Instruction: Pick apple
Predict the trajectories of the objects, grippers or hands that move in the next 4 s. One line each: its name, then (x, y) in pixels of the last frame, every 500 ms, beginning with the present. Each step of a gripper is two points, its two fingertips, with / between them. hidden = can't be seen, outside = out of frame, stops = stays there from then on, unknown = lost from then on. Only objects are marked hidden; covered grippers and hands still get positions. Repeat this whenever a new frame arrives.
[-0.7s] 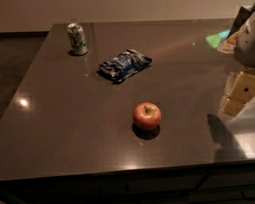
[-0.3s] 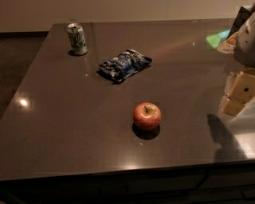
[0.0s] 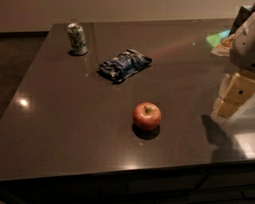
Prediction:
red apple: (147, 116) (147, 116) (147, 116) (147, 116) (147, 116) (147, 117) (146, 119) (148, 114) (150, 109)
robot gripper: (216, 120)/(213, 52) (194, 131)/(191, 63) (178, 138)/(175, 72) (166, 143)/(163, 79) (159, 146)/(155, 83) (152, 144)/(148, 90) (147, 133)/(143, 104) (149, 128)/(144, 98) (151, 123)/(145, 92)

